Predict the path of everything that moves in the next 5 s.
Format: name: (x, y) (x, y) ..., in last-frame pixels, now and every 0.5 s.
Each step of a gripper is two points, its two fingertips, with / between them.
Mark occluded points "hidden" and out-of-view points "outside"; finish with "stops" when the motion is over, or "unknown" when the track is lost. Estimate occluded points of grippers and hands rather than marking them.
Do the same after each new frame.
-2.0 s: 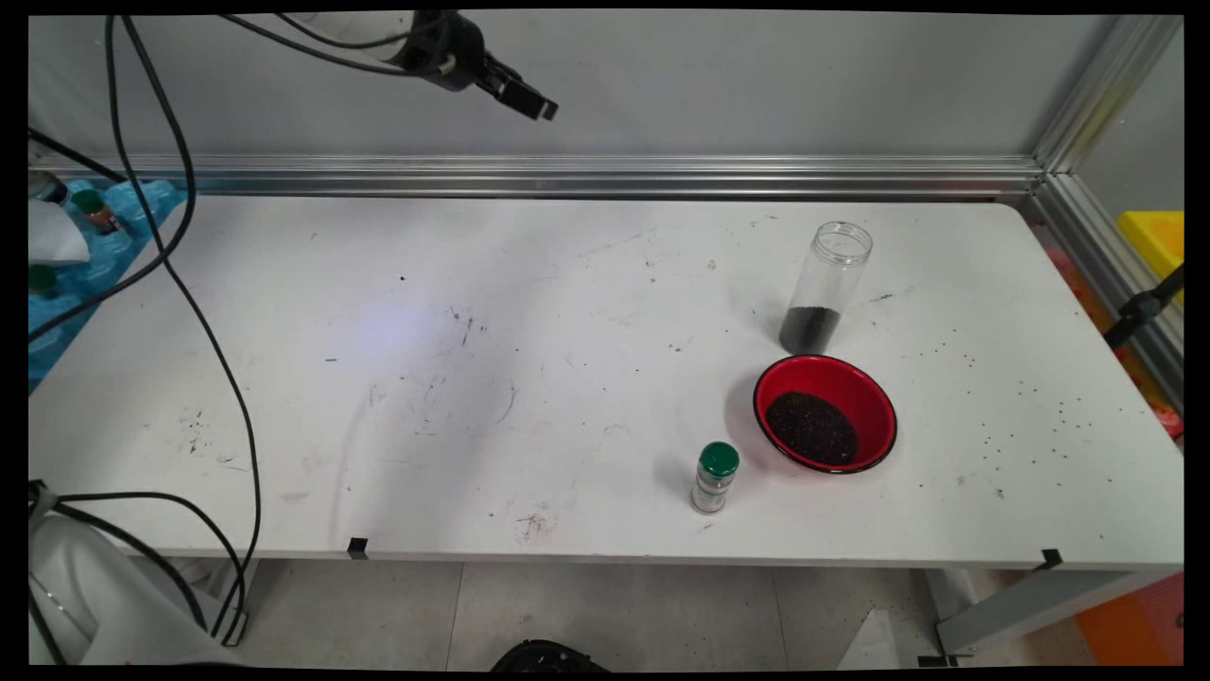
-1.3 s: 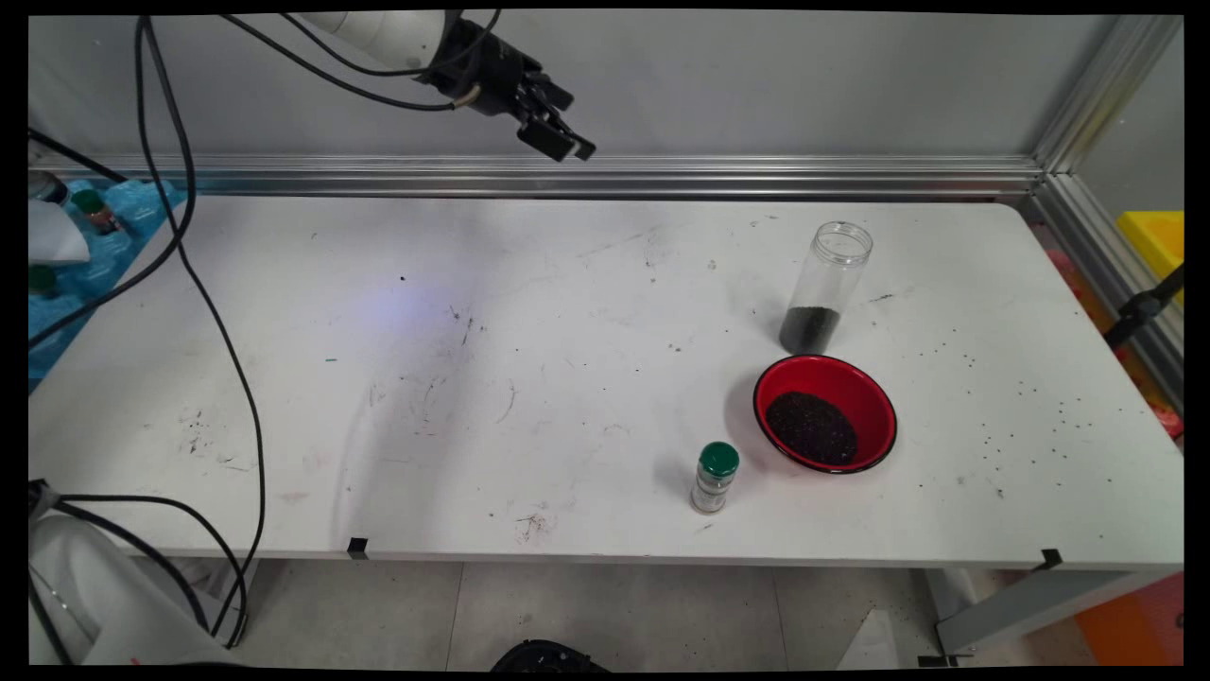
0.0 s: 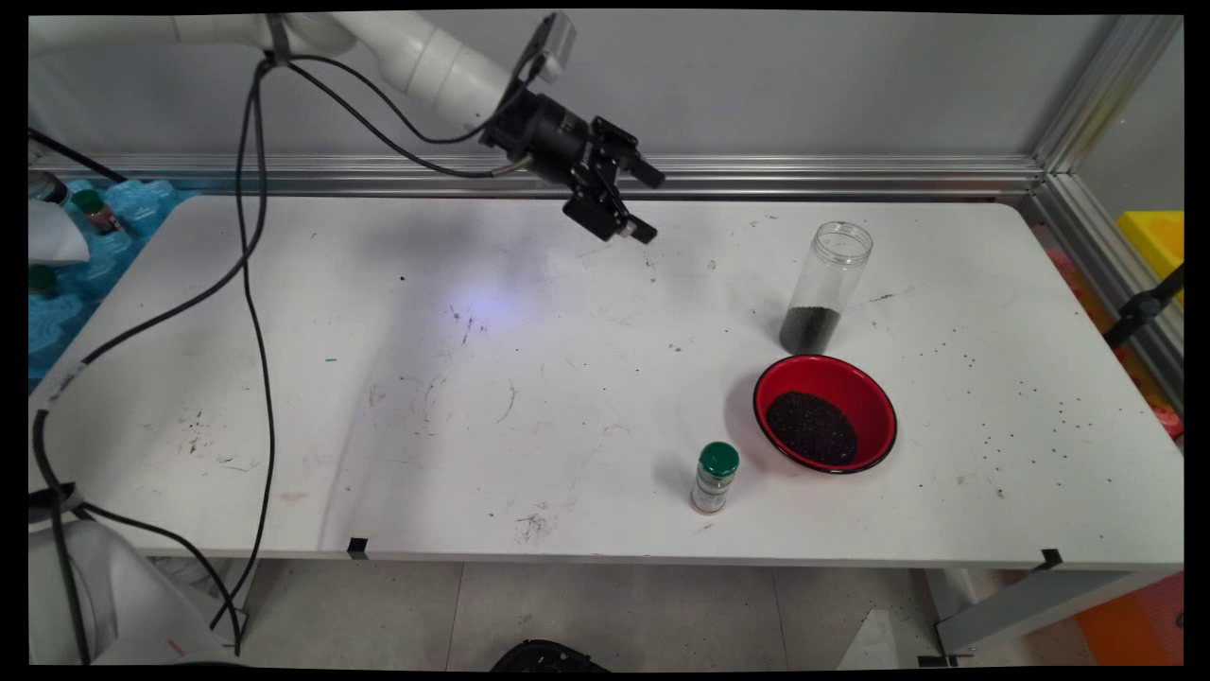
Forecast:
black robot gripper: (652, 236)/(662, 182) (687, 271)/(696, 216) (725, 304)/(734, 251) (760, 328)/(765, 277) (783, 340)/(782, 289) (796, 345)/(792, 296) (810, 348)/(802, 301) (821, 348)/(814, 305) (821, 348)/(817, 311) (821, 343)/(819, 309) (828, 333)/(828, 297)

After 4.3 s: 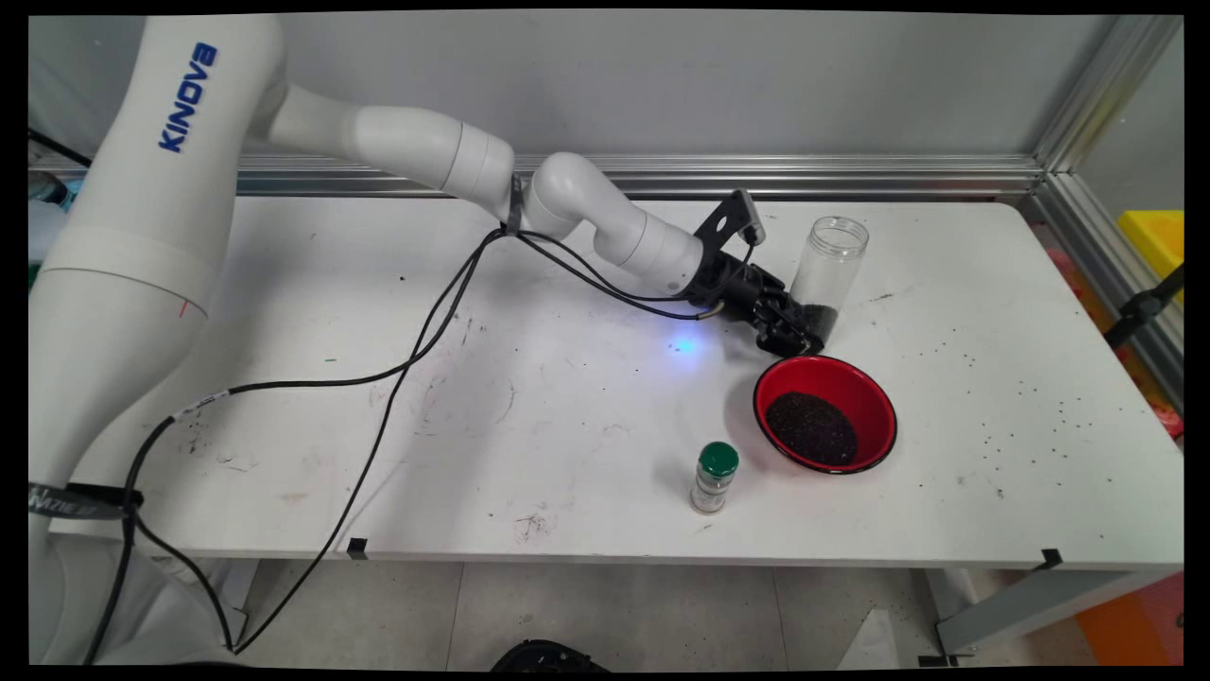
clear plastic jar: (822, 284) (831, 273) (845, 261) (848, 262) (841, 276) (836, 281) (837, 281) (839, 286) (843, 286) (849, 284) (857, 285)
black robot gripper: (819, 346)/(817, 312) (826, 338)/(825, 303) (830, 323)/(834, 286) (824, 313)/(842, 270) (819, 304)/(845, 259) (819, 291)/(853, 249) (826, 279)/(866, 245) (837, 271)/(878, 246) (848, 264)/(888, 244) (860, 257)/(899, 239) (873, 255)/(912, 238)

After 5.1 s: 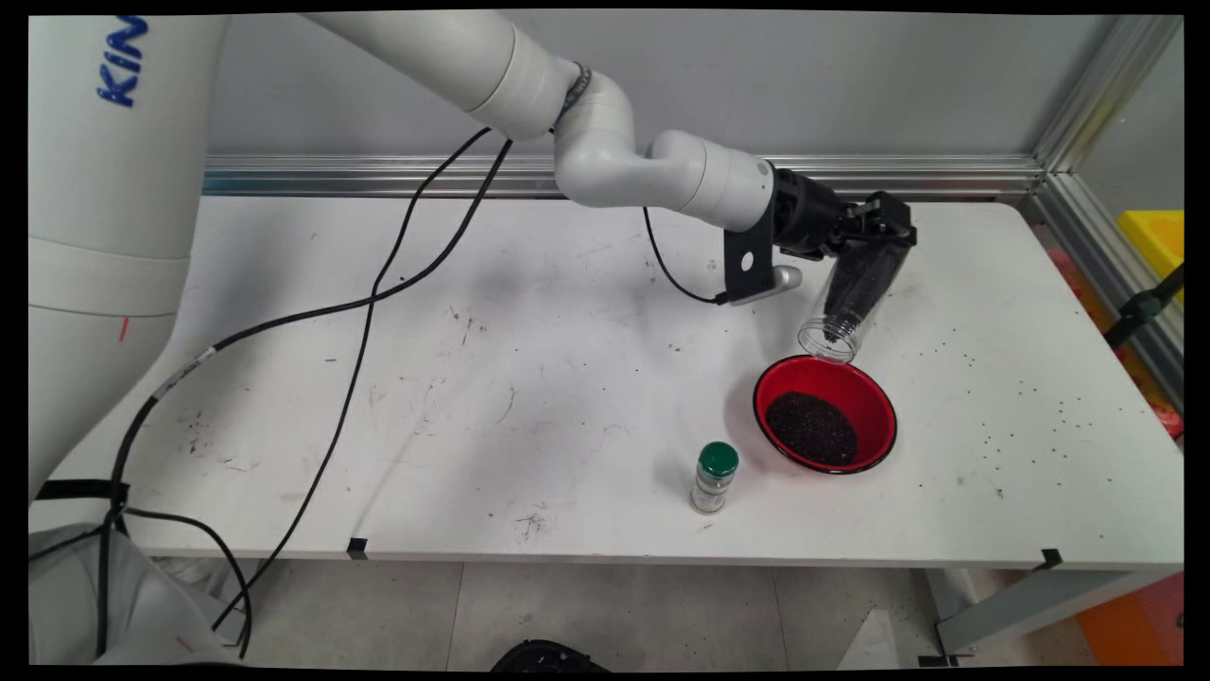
clear plastic jar: (858, 286) (864, 287) (869, 293) (871, 296) (875, 299) (879, 301) (883, 303) (888, 300) (891, 299) (896, 296) (904, 292)
black robot gripper: (875, 255)/(913, 238) (888, 255)/(924, 240) (895, 259)/(931, 244) (905, 262)/(938, 250) (917, 263)/(947, 253) (927, 263)/(955, 255) (932, 263)/(960, 255) (937, 261)/(964, 254) (940, 259)/(969, 251) (945, 255)/(974, 247) (956, 251)/(984, 243)

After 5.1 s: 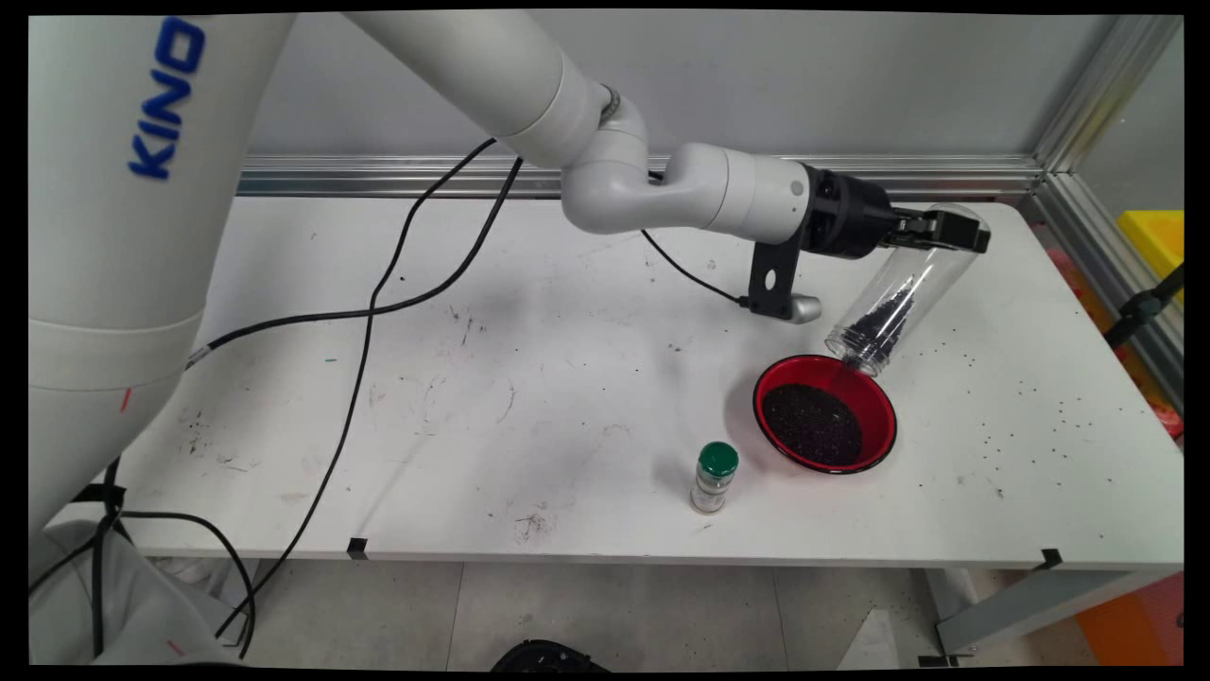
clear plastic jar: (906, 291) (915, 285) (921, 284) (926, 281) (930, 280) (932, 284) (918, 294) (911, 295) (918, 286) (923, 277) (924, 269)
black robot gripper: (959, 250)/(987, 242) (971, 244)/(1001, 238) (979, 242)/(1010, 236) (986, 240)/(1017, 235) (991, 240)/(1022, 235) (991, 246)/(1024, 242) (976, 260)/(1010, 259) (971, 261)/(1003, 260) (980, 249)/(1013, 246) (985, 237)/(1018, 231) (977, 226)/(1016, 214)

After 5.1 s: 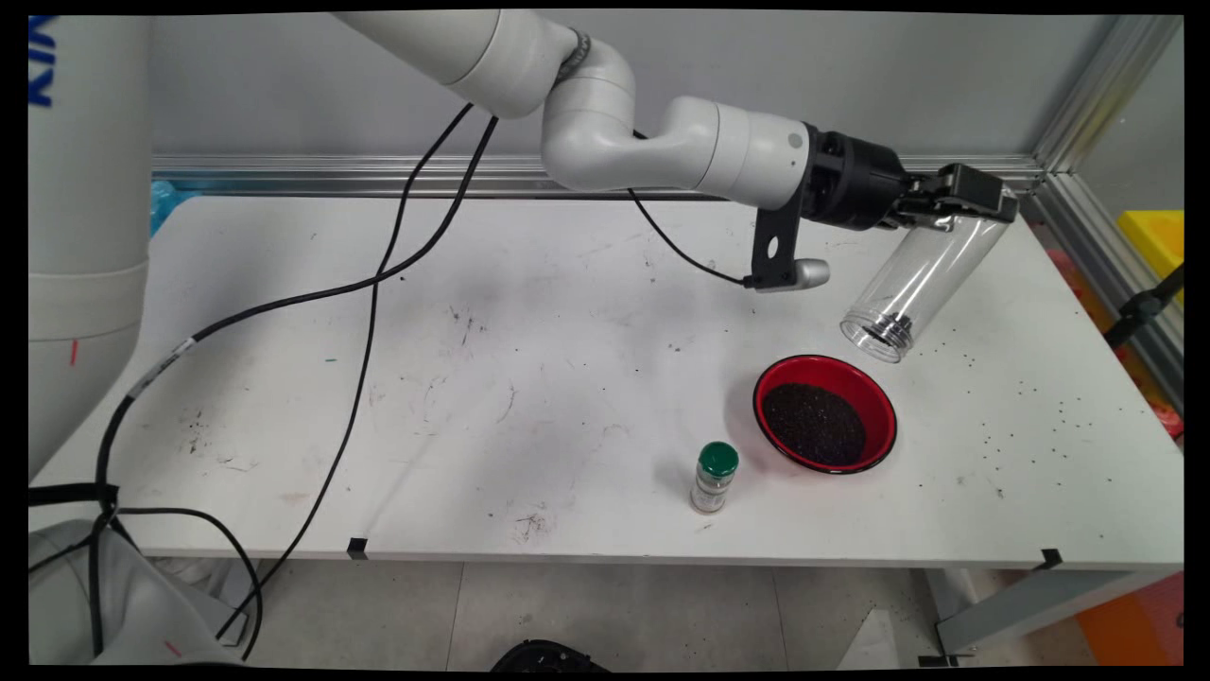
clear plastic jar: (925, 267) (927, 263) (928, 262) (923, 260) (912, 256) (902, 253) (894, 249) (897, 236) (911, 211) (925, 187) (929, 177)
black robot gripper: (976, 223)/(1015, 210) (959, 227)/(1002, 206) (945, 234)/(992, 205) (928, 240)/(979, 207) (910, 245)/(960, 208) (893, 250)/(940, 209) (879, 255)/(922, 210) (875, 256)/(912, 208) (879, 253)/(909, 204) (882, 250)/(906, 199) (888, 251)/(898, 205)

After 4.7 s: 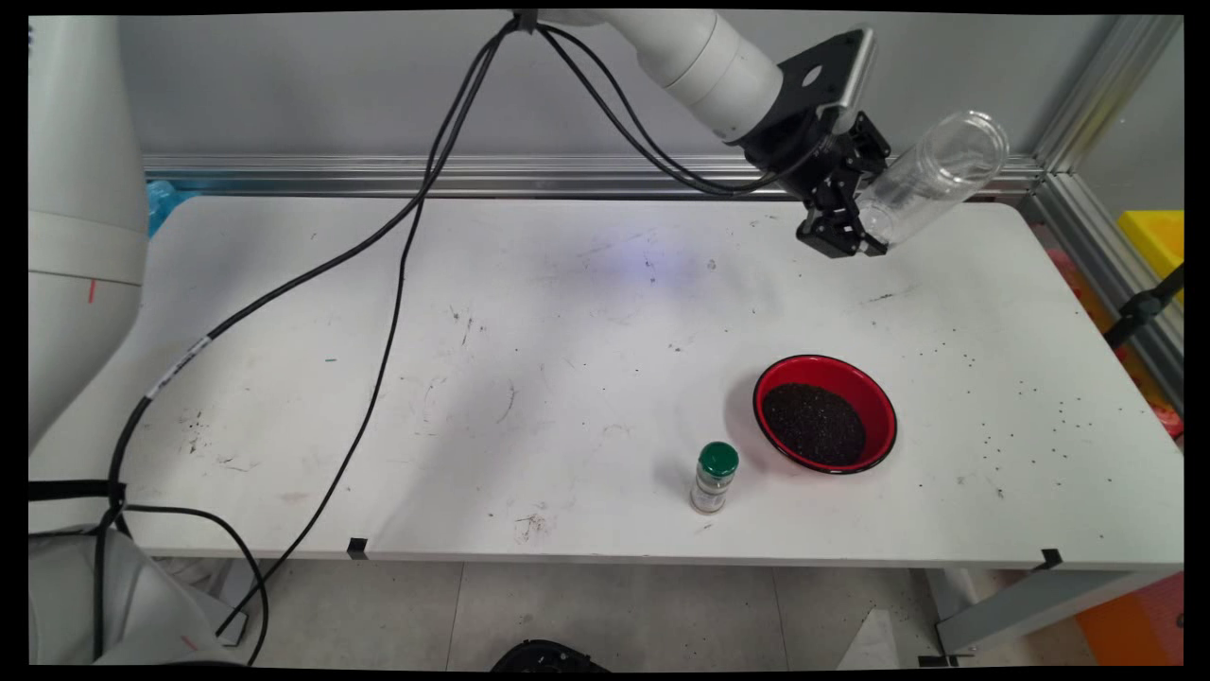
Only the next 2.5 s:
clear plastic jar: (930, 180) (924, 180) (901, 201) (869, 234) (843, 258) (824, 277)
black robot gripper: (885, 250)/(906, 200) (886, 255)/(892, 210) (874, 274)/(871, 231) (847, 303)/(842, 264) (824, 323)/(818, 287) (805, 341)/(800, 305)

